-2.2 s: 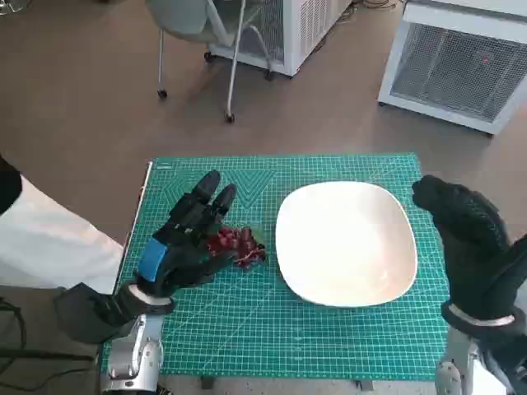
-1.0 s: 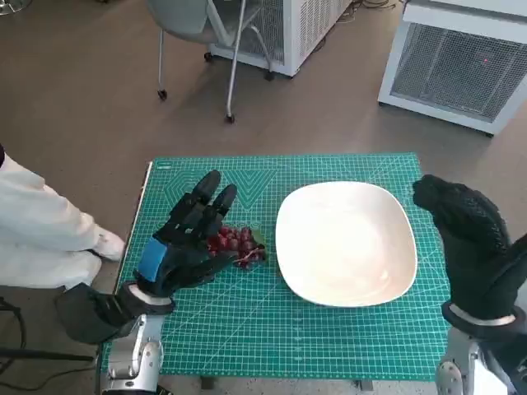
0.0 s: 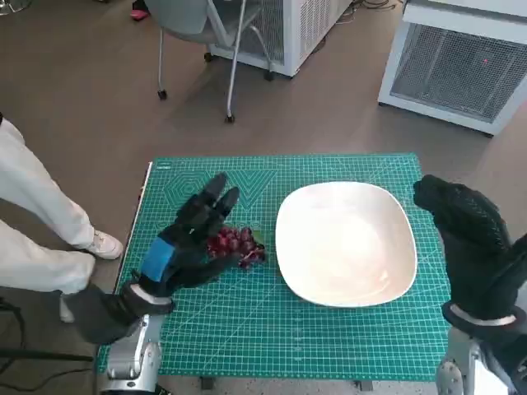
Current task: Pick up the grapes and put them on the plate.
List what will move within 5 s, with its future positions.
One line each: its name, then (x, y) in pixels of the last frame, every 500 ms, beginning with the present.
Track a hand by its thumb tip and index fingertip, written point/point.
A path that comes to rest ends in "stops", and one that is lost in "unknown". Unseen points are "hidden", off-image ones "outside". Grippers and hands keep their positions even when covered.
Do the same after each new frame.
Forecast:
left robot hand: (238, 258)/(237, 189) (238, 273)/(248, 201) (239, 288)/(259, 212) (243, 291)/(261, 217) (241, 284)/(258, 215) (239, 273)/(255, 211) (240, 266)/(256, 209) (241, 263)/(256, 207) (240, 258)/(256, 214) (240, 256)/(256, 217) (240, 254)/(256, 220)

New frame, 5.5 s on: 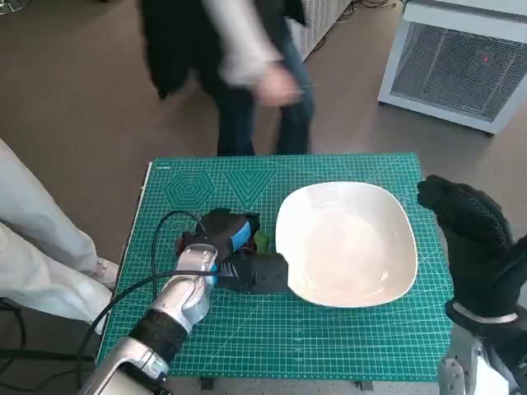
bunch of red grapes: (225, 242) (225, 236) (226, 230) (222, 214) (221, 201) (249, 208) (282, 211) (316, 214) (345, 219) (354, 232) (364, 244)
left robot hand: (240, 252)/(255, 223) (240, 245)/(253, 215) (240, 238)/(251, 207) (239, 226)/(250, 191) (242, 218)/(256, 177) (268, 226)/(283, 185) (299, 227)/(317, 188) (331, 229)/(351, 192) (356, 231)/(379, 194) (358, 237)/(385, 195) (360, 244)/(390, 196)
right robot hand: (440, 221)/(420, 197) (440, 221)/(420, 196) (440, 221)/(421, 196) (440, 220)/(420, 195) (439, 219)/(418, 194) (441, 220)/(422, 195) (453, 223)/(435, 198) (465, 227)/(448, 201) (475, 230)/(457, 204) (473, 229)/(455, 204) (471, 229)/(453, 203)

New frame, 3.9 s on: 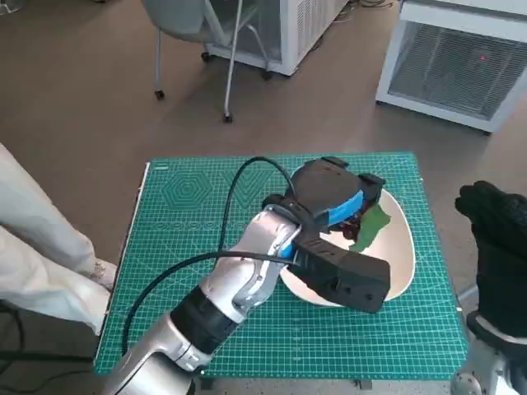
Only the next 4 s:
bunch of red grapes: (343, 216) (352, 229) (362, 242) (369, 249) stops
left robot hand: (356, 230)/(378, 194) (358, 236)/(384, 195) (360, 242)/(389, 196) (359, 241)/(387, 188) (338, 217)/(349, 159) (288, 194)/(288, 137) (240, 196)/(247, 149) (228, 208)/(236, 157) (221, 215)/(230, 162)
right robot hand: (475, 230)/(458, 204) (473, 229)/(456, 204) (471, 229)/(453, 203) (469, 229)/(451, 203) (465, 227)/(447, 202) (462, 223)/(444, 197) (456, 218)/(437, 190) (444, 215)/(424, 188) (436, 214)/(417, 187)

